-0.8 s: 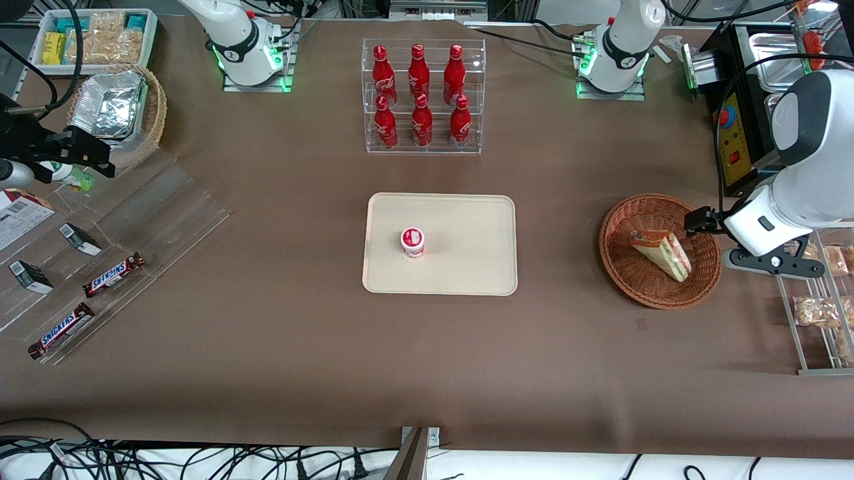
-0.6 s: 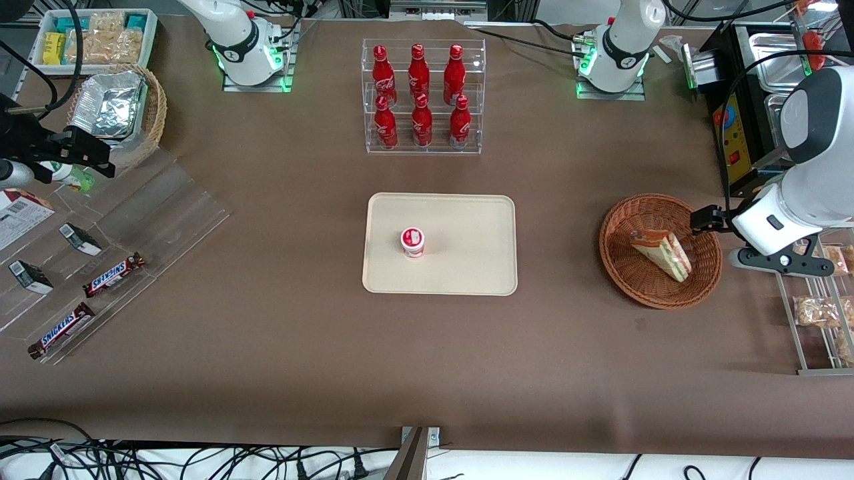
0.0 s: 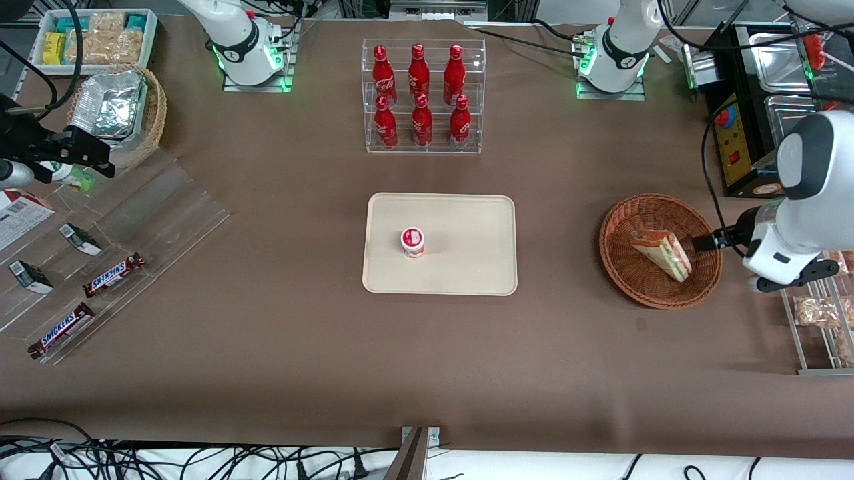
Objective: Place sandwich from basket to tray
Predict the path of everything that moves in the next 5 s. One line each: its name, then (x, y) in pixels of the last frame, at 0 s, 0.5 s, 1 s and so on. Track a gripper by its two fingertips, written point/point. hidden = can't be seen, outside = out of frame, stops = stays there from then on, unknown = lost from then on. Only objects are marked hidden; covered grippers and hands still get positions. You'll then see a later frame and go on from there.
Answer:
wrapped triangular sandwich: (663, 253) (663, 253) (663, 253) (663, 253) (661, 252) (647, 246) (633, 240) (597, 237) (526, 240) (492, 240) (482, 242)
gripper: (698, 243)/(741, 230) (680, 265)/(708, 239) (660, 264)/(683, 237) (652, 258)/(673, 231) (654, 256)/(675, 230) (653, 248)/(661, 238) (655, 233)/(666, 224) (590, 218)/(605, 212) (506, 217)/(521, 214) (482, 219)/(495, 217) (471, 226)/(484, 223)

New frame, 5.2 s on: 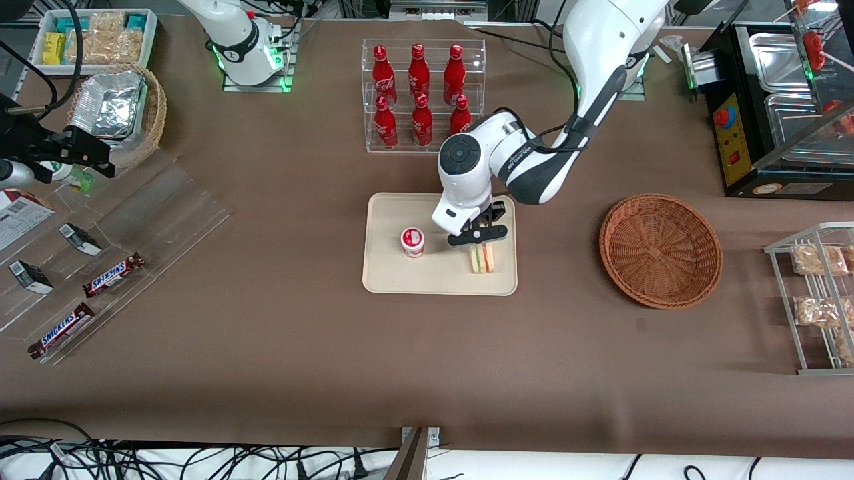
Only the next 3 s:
gripper: (471, 228)/(484, 225) (469, 231)/(487, 227) (468, 243)/(504, 233) (512, 251)/(551, 235) (575, 256)/(619, 242) (652, 244)/(701, 239) (695, 237)/(743, 243)

